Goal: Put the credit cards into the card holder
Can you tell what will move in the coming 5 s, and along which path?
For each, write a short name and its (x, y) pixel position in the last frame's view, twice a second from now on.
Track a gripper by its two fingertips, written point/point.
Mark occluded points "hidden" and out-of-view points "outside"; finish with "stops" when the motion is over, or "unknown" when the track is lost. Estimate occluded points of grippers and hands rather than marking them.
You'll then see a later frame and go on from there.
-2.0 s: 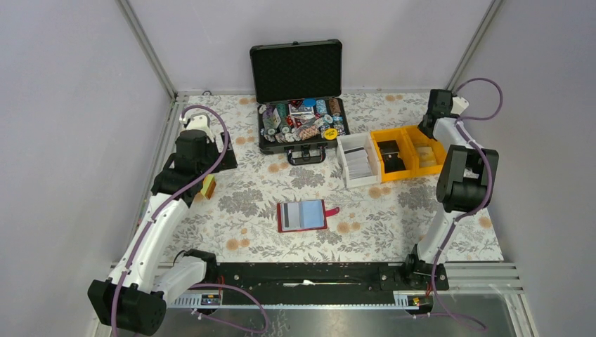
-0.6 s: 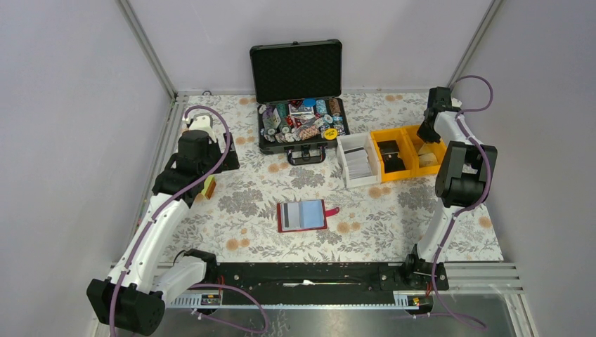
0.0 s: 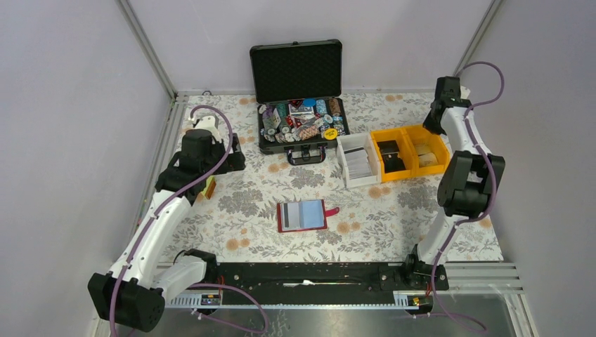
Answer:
orange card with printed face: hidden (407, 118) (324, 129) (313, 129) (311, 135) (311, 138) (310, 140) (310, 141) (310, 142) (310, 143) (309, 146)
robot's left gripper: (216, 161)/(244, 157) (253, 149)/(275, 145) (285, 144)/(295, 144) (293, 144)/(297, 148) (297, 144)/(299, 147) (298, 145)/(300, 148) (299, 145)/(301, 147) (300, 144)/(302, 147) (300, 145)/(302, 148) (300, 145)/(301, 148) (303, 149)/(303, 149)
robot's right gripper: (433, 132)/(433, 132) (413, 114)/(413, 114) (329, 123)/(329, 123) (321, 123)/(321, 123) (319, 128)/(319, 128) (319, 130)/(319, 130) (318, 133)/(318, 133) (318, 133)/(318, 133) (317, 133)/(317, 133) (317, 135)/(317, 135) (315, 139)/(315, 139)

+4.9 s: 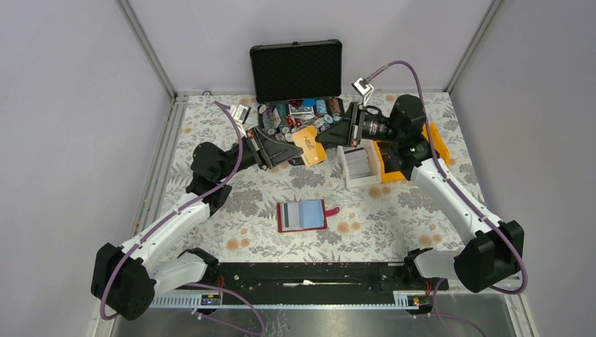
orange card with printed face: (309, 146) (309, 149) (309, 150) (308, 151) (306, 151) (302, 150) (300, 153) stops
robot's left gripper: (303, 149)/(303, 149) (303, 151)/(303, 151) (303, 153)/(303, 153) (301, 153)/(301, 153) (299, 155)/(299, 155) (294, 153)/(294, 153) (293, 155)/(293, 155) stops
robot's right gripper: (315, 138)/(315, 138) (311, 148)/(313, 147) (309, 152)/(309, 152) (310, 152)/(310, 151) (311, 153)/(311, 153) (319, 148)/(319, 148) (321, 144)/(322, 144) (317, 151)/(317, 151) (314, 156)/(314, 156) stops

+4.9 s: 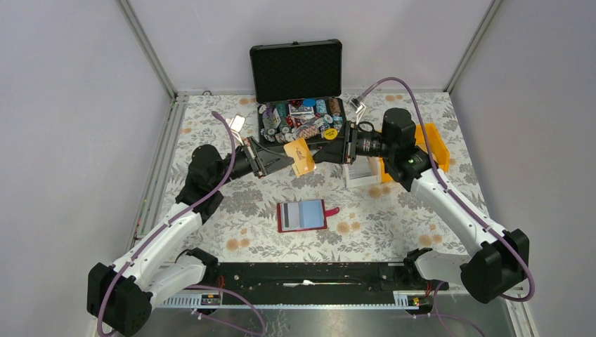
orange card with printed face: (300, 156) (300, 156) (300, 157) (299, 158) (297, 158) (294, 159) (293, 159) (294, 162) (295, 166) (300, 168) (314, 172)
orange card with black stripe: hidden hidden hidden hidden hidden (292, 159) (290, 158) (290, 159) (289, 161) (283, 159) (273, 171)
robot's left gripper: (293, 158)/(293, 158) (293, 158)/(293, 158) (293, 159)/(293, 158) (292, 160)/(293, 160) (290, 160)/(291, 160) (288, 163)/(288, 162) (285, 156)/(285, 156) (286, 163)/(287, 163) (284, 164)/(284, 164) (277, 160)/(277, 160) (265, 170)/(265, 170)
robot's right gripper: (313, 157)/(314, 156) (313, 159)/(314, 159) (312, 159)/(313, 159) (311, 160)/(312, 160) (308, 162)/(309, 162) (304, 166)/(305, 166) (300, 166)/(300, 166) (297, 165)/(297, 165) (297, 163)/(297, 163) (304, 164)/(304, 164) (318, 164)/(318, 164)

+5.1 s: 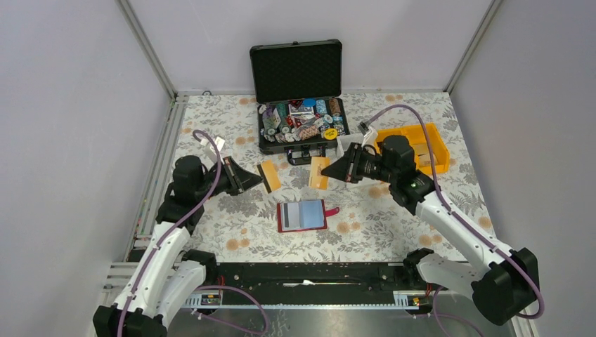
orange card with printed face: (319, 173) (316, 205) (310, 208) (305, 210) (305, 210) (305, 211) (304, 211) (303, 212) (302, 214) stops
orange card with black stripe: (269, 176) (272, 196) (274, 194) (276, 193) (276, 193) (276, 193) (276, 193) (276, 193) (276, 193) (279, 196) (285, 198)
robot's left gripper: (263, 178)/(263, 178) (265, 199)/(266, 198) (268, 194)/(268, 193) (268, 194)/(269, 194) (268, 194)/(269, 194) (268, 194)/(269, 194) (268, 194)/(269, 194) (269, 194)/(269, 194) (269, 195)/(269, 194) (272, 197)/(273, 197) (278, 199)/(279, 199)
robot's right gripper: (322, 171)/(322, 171) (317, 206)/(317, 206) (309, 206)/(309, 206) (307, 209)/(307, 209) (307, 208)/(307, 208) (308, 208)/(308, 208) (308, 208)/(308, 208) (306, 210)/(306, 210) (307, 213)/(307, 213) (303, 214)/(303, 214) (300, 215)/(300, 215)

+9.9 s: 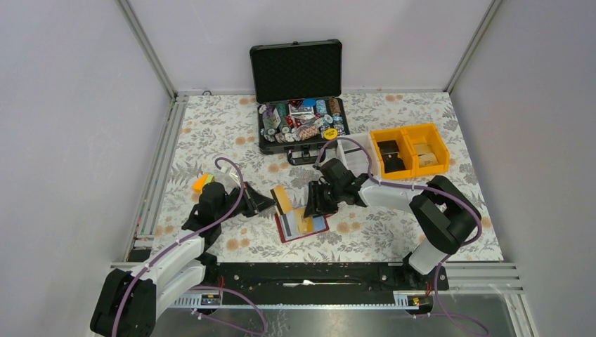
orange card with printed face: (304, 221) (299, 221) (296, 222) (296, 222) (294, 222) (289, 222) (285, 222) (284, 222) (290, 220) (303, 208) hidden
red card holder: (302, 223) (299, 223) (298, 223) (298, 223) (297, 223) (294, 223) (290, 223) (290, 223) (294, 220) (305, 207) (311, 198)
robot's right gripper: (305, 216)/(312, 215) (301, 221)/(307, 220) (296, 219)/(302, 219) (297, 219)/(304, 219) (292, 223)/(298, 222) (285, 221)/(291, 221) (297, 216)/(309, 215) (324, 215)/(336, 215) (326, 212)/(326, 212) (319, 185)/(319, 185) (316, 178)/(316, 178)

